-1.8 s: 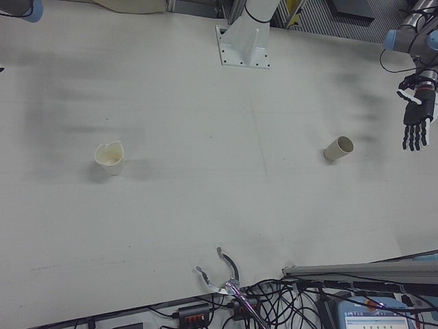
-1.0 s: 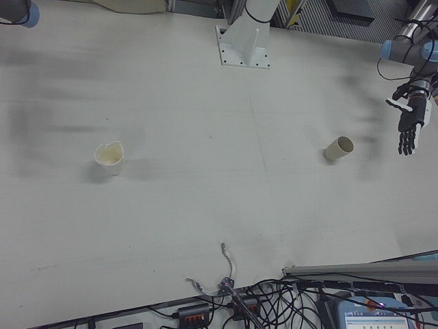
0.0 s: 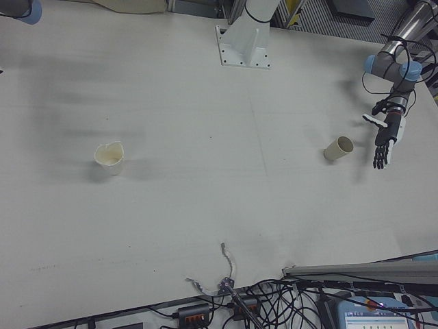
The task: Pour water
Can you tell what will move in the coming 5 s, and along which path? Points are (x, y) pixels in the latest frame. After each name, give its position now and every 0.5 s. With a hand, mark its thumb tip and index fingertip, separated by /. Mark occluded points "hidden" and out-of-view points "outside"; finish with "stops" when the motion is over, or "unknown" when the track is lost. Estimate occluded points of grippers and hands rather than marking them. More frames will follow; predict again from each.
right robot hand: (363, 116)/(386, 166) (357, 119)/(382, 167) (351, 122)/(378, 168) (345, 125)/(373, 169) (339, 126)/(365, 170) (334, 126)/(358, 172) (331, 128)/(355, 175) (329, 131)/(353, 176) (327, 133)/(348, 172) (326, 135)/(342, 161) (326, 135)/(337, 152)

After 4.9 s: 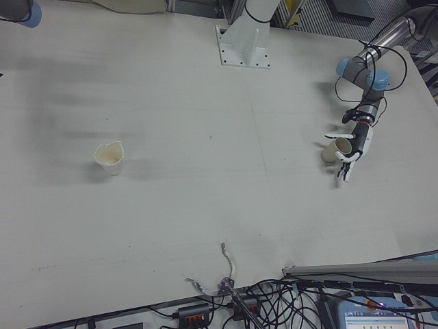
beige cylindrical cup: (337, 150) (340, 145) (343, 141) (345, 140) (348, 139) (349, 140) (346, 138) (332, 135) (302, 131) stops
crumpled white paper cup: (109, 158) (109, 158) (109, 158) (109, 158) (110, 158) (111, 157) (109, 145) (119, 128) (150, 106) (184, 111) (217, 116)
left robot hand: (2, 75)/(0, 121) (14, 97)/(3, 137) (37, 117)/(23, 156) (78, 130)/(67, 179) (105, 140)/(101, 188) (109, 142)/(119, 171) (106, 134)/(114, 153) (112, 118)/(112, 128) (136, 93)/(128, 93) (173, 101)/(166, 103) (210, 109)/(203, 114)
right robot hand: (325, 136)/(336, 153) (330, 134)/(340, 149) (334, 132)/(344, 147) (337, 130)/(348, 145) (339, 129)/(350, 145) (341, 130)/(353, 146) (337, 129)/(349, 144) (322, 126)/(332, 142) (293, 121)/(300, 138) (295, 120)/(302, 137) (296, 119)/(303, 136)

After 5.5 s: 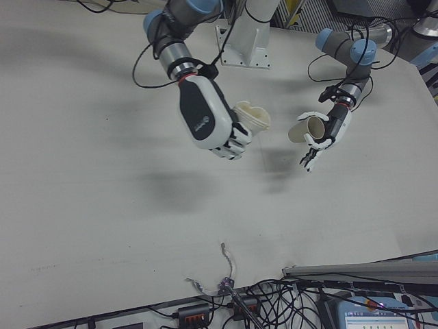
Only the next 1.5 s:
beige cylindrical cup: (307, 130) (334, 136) (362, 142) (388, 148)
crumpled white paper cup: (248, 121) (165, 143) (81, 165) (1, 186)
left robot hand: (244, 117)/(239, 124) (166, 131)/(158, 147) (87, 145)/(78, 170) (12, 158)/(0, 192)
right robot hand: (298, 119)/(305, 135) (325, 126)/(334, 141) (352, 133)/(362, 148) (378, 141)/(390, 154)

